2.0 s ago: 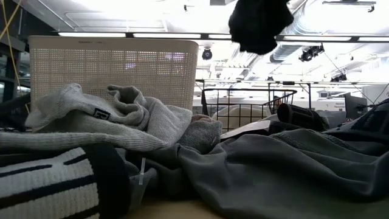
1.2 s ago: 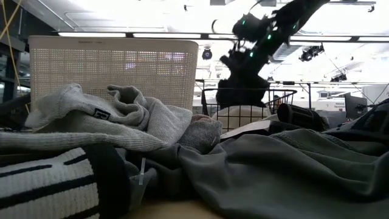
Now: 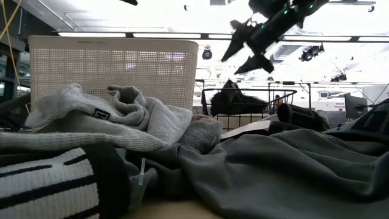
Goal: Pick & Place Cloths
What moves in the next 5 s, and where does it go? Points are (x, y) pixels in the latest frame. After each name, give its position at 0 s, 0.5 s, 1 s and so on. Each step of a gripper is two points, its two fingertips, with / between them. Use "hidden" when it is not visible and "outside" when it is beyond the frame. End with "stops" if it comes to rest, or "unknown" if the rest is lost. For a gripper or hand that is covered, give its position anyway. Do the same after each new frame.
small black cloth: (237, 102) (241, 110) stops
gray boxer briefs: (210, 174) (210, 174) (210, 174) (210, 174) (210, 174) (210, 174) (203, 171) (182, 158) (166, 117) (190, 74) (211, 63)
light gray sock: (105, 120) (105, 120) (105, 120) (105, 120) (105, 120) (105, 120) (96, 121) (86, 117) (108, 118) (136, 132) (138, 139)
gray, blue and brown sock: (196, 132) (196, 132) (196, 132) (196, 132) (196, 132) (196, 132) (180, 130) (151, 119) (140, 113) (130, 120) (101, 120)
robot's left gripper: outside (137, 11)/outside (130, 13)/outside (124, 66)/(99, 51) (121, 113)/(98, 113) (118, 135)/(100, 141) (104, 142)/(103, 142) (91, 87)/(91, 86) outside outside outside
robot's right gripper: (222, 60)/(233, 73) (239, 25)/(247, 44) outside/(251, 22) outside/(252, 16) outside/(255, 22) outside/(256, 23) (255, 0)/(257, 24) (256, 2)/(258, 25) (256, 2)/(258, 26) outside/(255, 20) outside

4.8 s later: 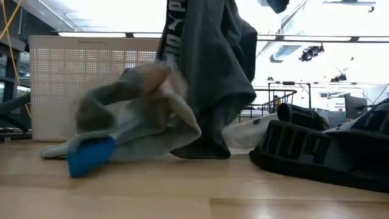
gray boxer briefs: (208, 70) (216, 52) (222, 46) (204, 36) (185, 26) (204, 28) (223, 16) (246, 27) (250, 36) (247, 60) (248, 84)
light gray sock: (135, 133) (143, 148) stops
gray, blue and brown sock: (111, 114) (86, 130) stops
robot's right gripper: outside outside outside outside outside outside outside outside outside (238, 14)/(238, 14) (233, 63)/(233, 63)

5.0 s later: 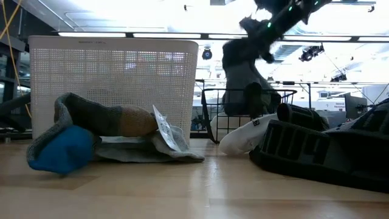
gray boxer briefs: (248, 84) (243, 101) (244, 104) stops
robot's right gripper: (233, 63)/(233, 63) (232, 107)/(232, 107) (238, 123)/(238, 123) (230, 95)/(237, 103) (237, 58)/(245, 73) (252, 10)/(253, 36) outside outside outside outside outside

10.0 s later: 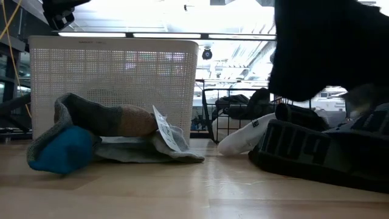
black underwear: (328, 47) (250, 32) (240, 43) (241, 63) (236, 85) (231, 104) (229, 106) (227, 107) (232, 106) stops
robot's right gripper: outside outside outside outside (235, 64)/(235, 64) (238, 99)/(238, 99) (240, 115)/(240, 115) (248, 123)/(248, 123) (252, 119)/(252, 119) (254, 110)/(257, 111) (260, 100)/(267, 104)

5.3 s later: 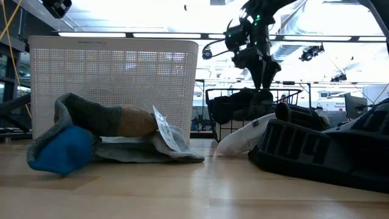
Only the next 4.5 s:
white ankle sock: (252, 134) (252, 134) (252, 134) (252, 134) (252, 134) (252, 134) (252, 134) (252, 134) (254, 134) (261, 134)
robot's right gripper: (261, 89)/(268, 92) (258, 66)/(269, 71) (265, 53)/(277, 60) (278, 35)/(297, 42) outside/(311, 6) outside/(338, 16) (387, 56)/(333, 78) outside/(349, 142) outside/(371, 182) outside

